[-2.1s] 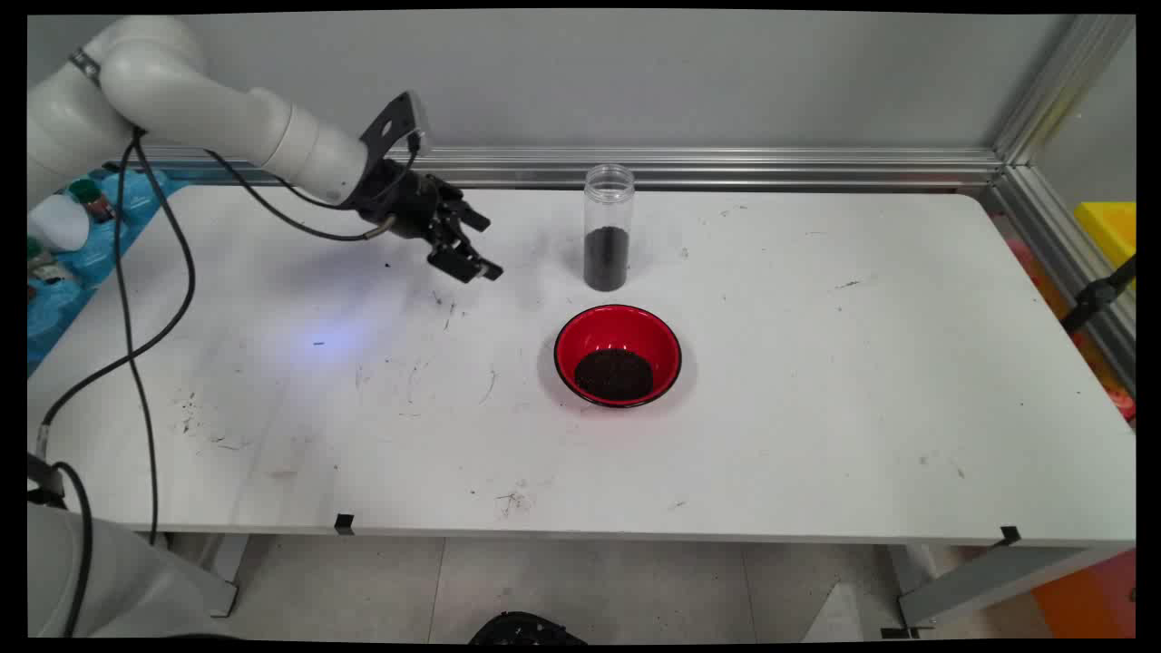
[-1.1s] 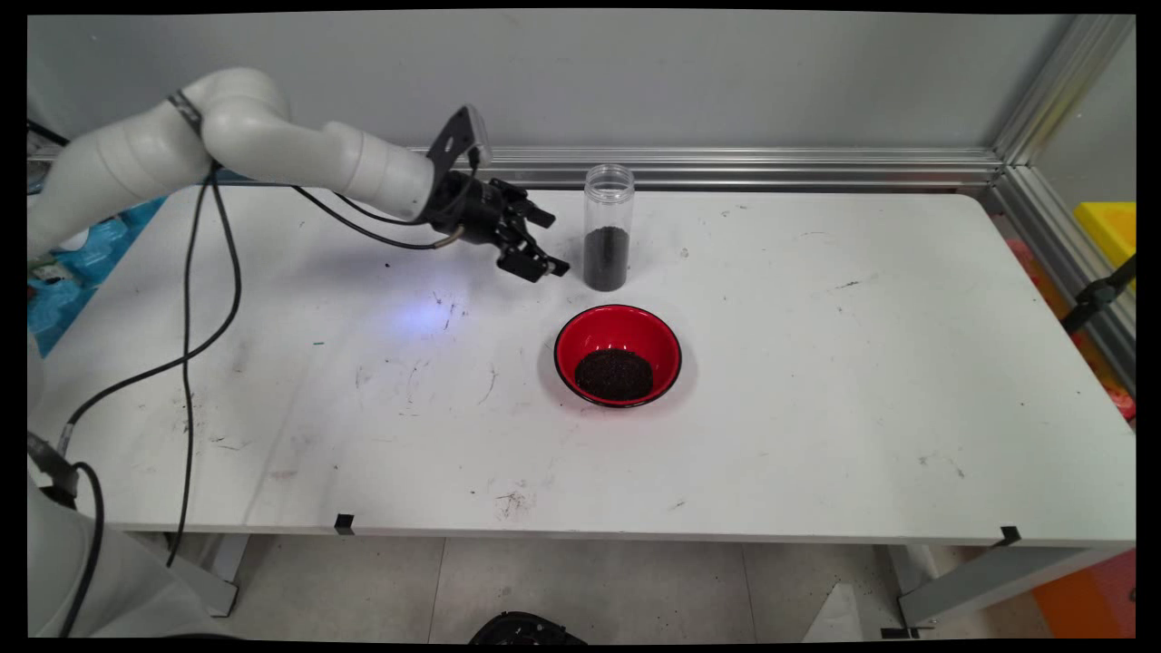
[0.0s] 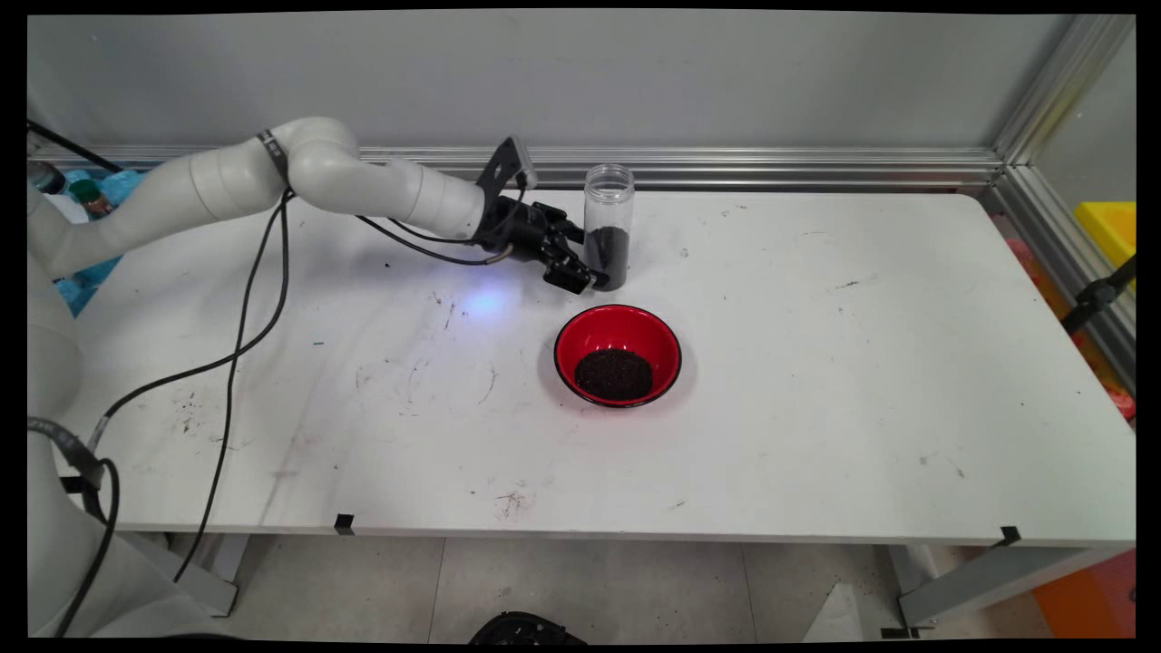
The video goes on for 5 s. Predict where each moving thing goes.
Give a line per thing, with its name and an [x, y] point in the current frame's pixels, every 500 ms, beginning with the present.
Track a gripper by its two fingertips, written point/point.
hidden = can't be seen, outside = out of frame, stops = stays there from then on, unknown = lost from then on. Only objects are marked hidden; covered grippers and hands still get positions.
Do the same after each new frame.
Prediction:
clear plastic jar: [608, 229] [608, 229] [610, 230] [612, 216] [612, 191] [612, 175] [615, 169] [614, 188] [615, 205] [618, 213] [621, 222]
black two-finger gripper: [606, 281]/[593, 239] [616, 285]/[605, 245] [619, 283]/[609, 251] [620, 272]/[611, 240] [618, 251]/[610, 215] [613, 234]/[610, 191] [610, 221]/[611, 173] [608, 212]/[618, 167] [614, 202]/[630, 163] [624, 195]/[641, 161] [632, 195]/[648, 166]

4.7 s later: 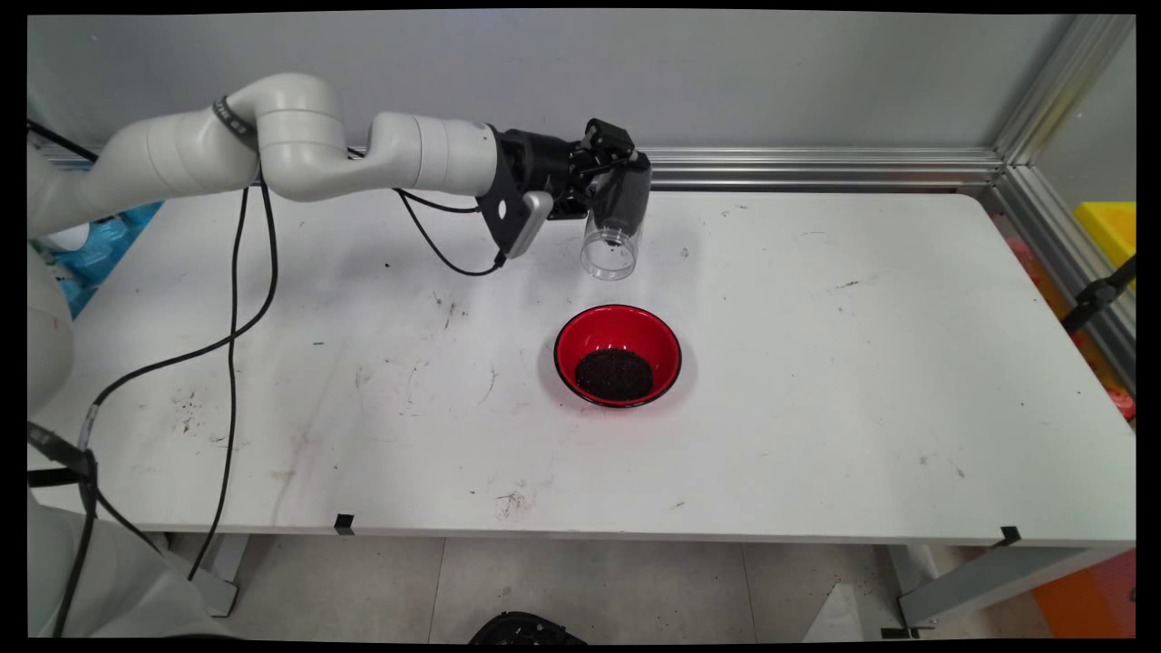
clear plastic jar: [619, 216] [623, 227] [629, 235] [637, 233] [646, 230] [648, 233] [649, 236] [641, 249] [635, 244] [630, 216] [615, 174]
black two-finger gripper: [628, 192]/[644, 161] [636, 197]/[651, 169] [644, 199]/[658, 174] [656, 194]/[670, 170] [668, 189]/[682, 167] [669, 190]/[684, 170] [671, 192]/[686, 172] [652, 221]/[666, 192] [634, 236]/[648, 196] [623, 233]/[631, 189] [616, 223]/[614, 178]

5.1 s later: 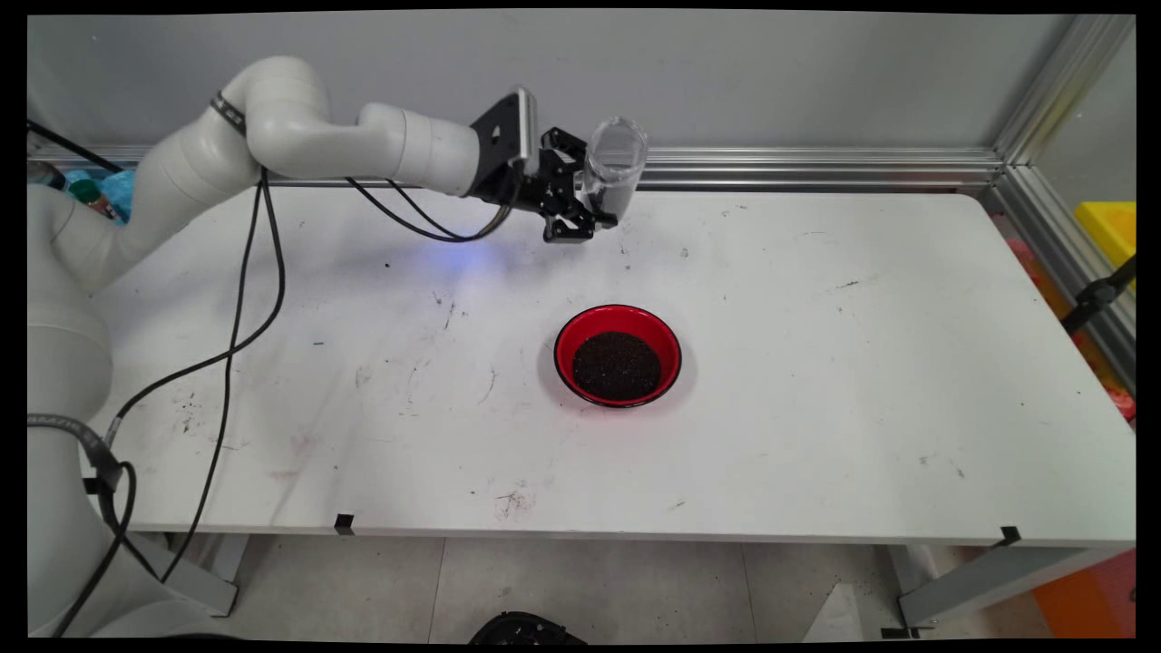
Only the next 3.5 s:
clear plastic jar: [613, 169] [601, 163] [596, 176] [604, 193] [607, 205] [609, 213] stops
black two-finger gripper: [615, 221]/[611, 176] [607, 226]/[599, 187] [605, 239]/[595, 204] [613, 253]/[602, 219] [618, 265]/[607, 231] [620, 270]/[609, 237] stops

